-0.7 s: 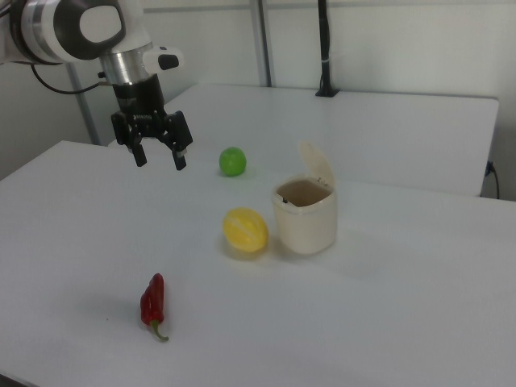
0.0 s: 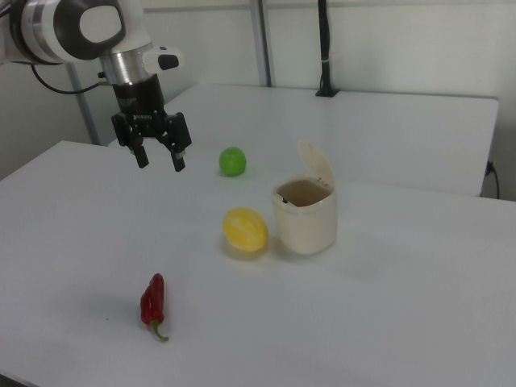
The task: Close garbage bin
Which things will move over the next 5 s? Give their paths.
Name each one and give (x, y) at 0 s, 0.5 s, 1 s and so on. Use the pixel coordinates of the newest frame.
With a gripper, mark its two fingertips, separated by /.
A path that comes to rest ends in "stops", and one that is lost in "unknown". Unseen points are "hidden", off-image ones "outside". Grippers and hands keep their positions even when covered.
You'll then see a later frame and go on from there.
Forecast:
cream garbage bin lid: (317, 164) (317, 164) (317, 164) (317, 164) (317, 164) (317, 164) (317, 165) (314, 169) (311, 173) (308, 177) (306, 181)
gripper: (182, 169)/(147, 167) (167, 174)/(164, 174) (181, 172)/(180, 172) (241, 160)/(241, 160) (295, 142)/(294, 142) (328, 130)/(327, 130) (334, 138)/(333, 138) (329, 141)/(329, 140) (320, 152)/(320, 152) (306, 171)/(306, 171) (290, 183)/(290, 182)

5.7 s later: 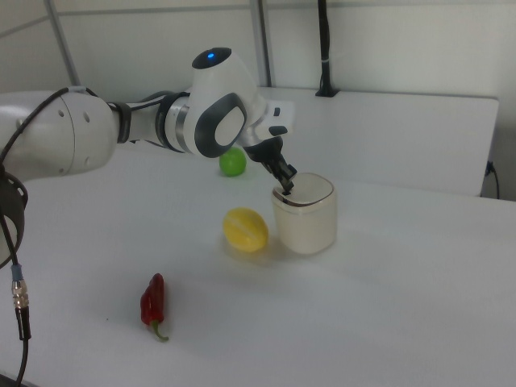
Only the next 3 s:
gripper: (291, 188)/(291, 188) (291, 194)/(291, 194) (291, 194)/(291, 194) (291, 192)/(290, 192) (255, 175)/(255, 175) (182, 172)/(181, 172) (159, 171)/(143, 170)

